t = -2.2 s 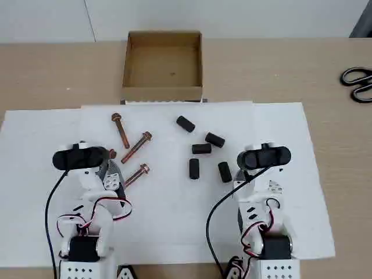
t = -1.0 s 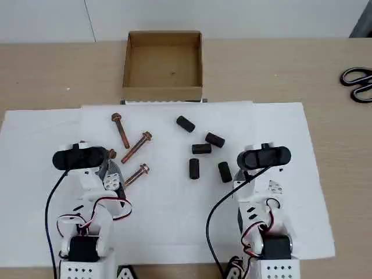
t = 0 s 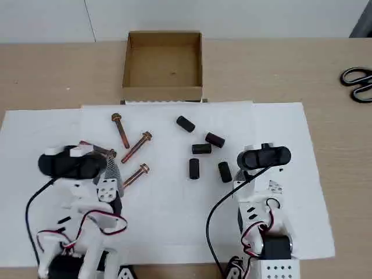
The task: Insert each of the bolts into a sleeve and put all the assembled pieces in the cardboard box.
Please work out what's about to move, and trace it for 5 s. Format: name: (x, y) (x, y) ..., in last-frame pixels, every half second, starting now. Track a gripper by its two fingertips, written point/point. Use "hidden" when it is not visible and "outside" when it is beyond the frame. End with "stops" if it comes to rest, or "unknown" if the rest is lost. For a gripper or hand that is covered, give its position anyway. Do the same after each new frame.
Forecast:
left gripper: (106, 154)/(110, 155) (79, 131)/(84, 132) (52, 109)/(57, 109) (46, 104)/(52, 104) (53, 117)/(58, 117) (70, 151)/(77, 152) (53, 169)/(66, 167) (53, 169)/(66, 167) (52, 169)/(65, 167) (51, 166)/(64, 164) (50, 163)/(63, 162)
right gripper: (242, 167)/(246, 166) (243, 169)/(247, 168) (244, 171)/(248, 170) (259, 164)/(263, 163) (263, 138)/(269, 137) (230, 126)/(237, 116) (190, 120)/(201, 106) (181, 127)/(191, 113) (180, 128)/(189, 116) (187, 123)/(196, 112) (195, 118)/(202, 108)

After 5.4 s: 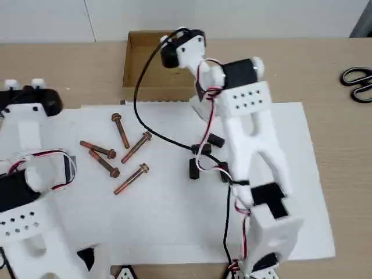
black sleeve: hidden hidden hidden hidden hidden hidden hidden (276, 165) (245, 163) (200, 170) (179, 178)
rusty bolt: (121, 130) (121, 130) (121, 130) (121, 130) (121, 130) (121, 130) (124, 128) (127, 125) (125, 130) (123, 142) (134, 149)
left gripper: (49, 161)/(62, 159) (70, 146)/(84, 145) (91, 132)/(106, 130) (108, 121)/(124, 119) (111, 124)/(128, 121) (117, 122)/(126, 120) (122, 118)/(129, 118) (125, 116)/(132, 117) (119, 121)/(129, 121) (111, 131)/(123, 128) (119, 137)/(132, 133)
right gripper: (201, 114)/(206, 105) (233, 140)/(241, 135) (265, 165)/(275, 165) (291, 186)/(302, 188) (291, 186)/(302, 188) (291, 186)/(302, 188) (282, 178)/(294, 176) (269, 169)/(282, 166) (237, 165)/(251, 162) (192, 173)/(206, 165) (171, 183)/(185, 172)

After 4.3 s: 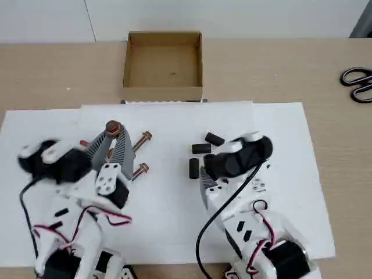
black sleeve: (211, 164) (184, 177) (172, 179) (171, 177) (169, 176) (168, 176) hidden (203, 148) (206, 91) (197, 50) hidden
rusty bolt: (121, 140) (126, 145) (146, 156) (149, 156) (167, 175) (166, 175) (178, 176) (204, 148) (207, 91) (197, 50) hidden
left gripper: (110, 128)/(123, 127) (111, 134)/(124, 131) (131, 141)/(144, 137) (135, 142)/(148, 139) (154, 162)/(168, 162) (151, 165)/(173, 177) (137, 156)/(163, 163) (128, 155)/(132, 155) (117, 159)/(121, 160) (111, 162)/(115, 162) (111, 162)/(115, 162)
right gripper: (202, 167)/(217, 160) (176, 183)/(189, 173) (164, 183)/(178, 171) (162, 180)/(177, 169) (162, 180)/(176, 167) (160, 180)/(175, 167) (168, 176)/(182, 164) (192, 149)/(208, 142) (197, 93)/(212, 88) (191, 55)/(204, 50) (179, 57)/(193, 48)

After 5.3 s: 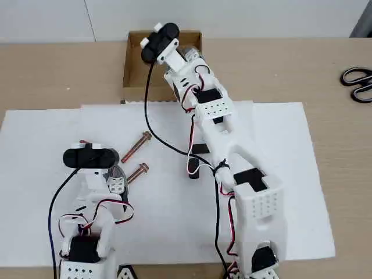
black sleeve: hidden (215, 140) (215, 140) (215, 140) (215, 140) (215, 140) (214, 141) (219, 137) (246, 149) (265, 159) hidden
left gripper: (111, 162)/(115, 162) (111, 162)/(115, 162) (105, 162)/(109, 163) (105, 162)/(109, 163) (104, 162)/(108, 163) (104, 162)/(108, 163) (104, 162)/(108, 163) (104, 162)/(108, 163) (115, 157)/(120, 158) (120, 147)/(128, 149) (117, 128)/(131, 132)
right gripper: (174, 62)/(189, 50) (177, 76)/(192, 63) (193, 123)/(206, 109) (198, 133)/(211, 119) (203, 143)/(216, 128) (208, 146)/(219, 131) (211, 146)/(217, 137) (215, 141)/(221, 132) (241, 153)/(248, 144) (263, 170)/(272, 163) (269, 182)/(279, 176)

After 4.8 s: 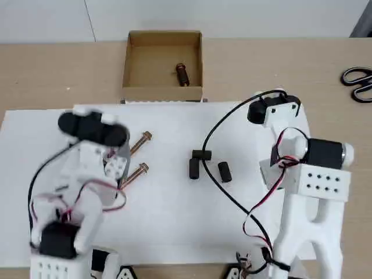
black sleeve: hidden hidden (273, 192) (273, 192) (273, 192) hidden hidden hidden hidden (258, 171) (218, 176)
rusty bolt: (137, 147) (137, 147) (137, 147) (137, 147) (137, 146) (136, 142) (135, 138) (135, 135) (141, 137) (145, 142) (146, 152)
left gripper: (117, 138)/(127, 140) (123, 133)/(139, 139) (133, 146)/(149, 153) (134, 140)/(149, 147) (134, 134)/(148, 143) (136, 131)/(147, 138) (137, 127)/(145, 132) (138, 125)/(145, 129) (142, 127)/(149, 130) (143, 131)/(152, 132) (136, 138)/(148, 137)
right gripper: (269, 181)/(279, 176) (268, 187)/(278, 181) (267, 194)/(277, 188) (267, 194)/(277, 188) (267, 193)/(278, 187) (268, 189)/(279, 184) (269, 186)/(280, 181) (269, 182)/(280, 178) (264, 178)/(276, 173) (251, 176)/(265, 169) (211, 181)/(224, 171)

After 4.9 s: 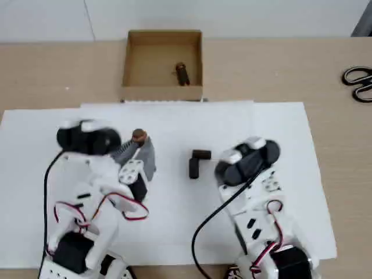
black sleeve: (223, 175) (195, 178) (186, 177) (181, 176) (180, 176) (181, 176) (184, 177) (193, 173) (204, 164) (197, 124) (189, 84)
rusty bolt: (146, 152) (146, 149) (147, 147) (152, 148) (162, 155) (175, 169) (184, 178) (193, 173) (205, 164) (197, 124) (189, 84)
left gripper: (136, 138)/(148, 137) (134, 139)/(146, 137) (134, 138)/(146, 134) (139, 140)/(151, 135) (149, 144)/(162, 141) (161, 157)/(175, 156) (167, 166)/(186, 176) (154, 159)/(170, 170) (131, 146)/(136, 148) (129, 151)/(134, 152) (127, 156)/(132, 157)
right gripper: (217, 180)/(230, 171) (188, 184)/(201, 173) (179, 183)/(192, 170) (173, 182)/(187, 169) (172, 181)/(186, 168) (173, 181)/(187, 168) (175, 181)/(190, 169) (182, 174)/(198, 164) (191, 162)/(209, 156) (186, 124)/(202, 118) (181, 87)/(195, 80)

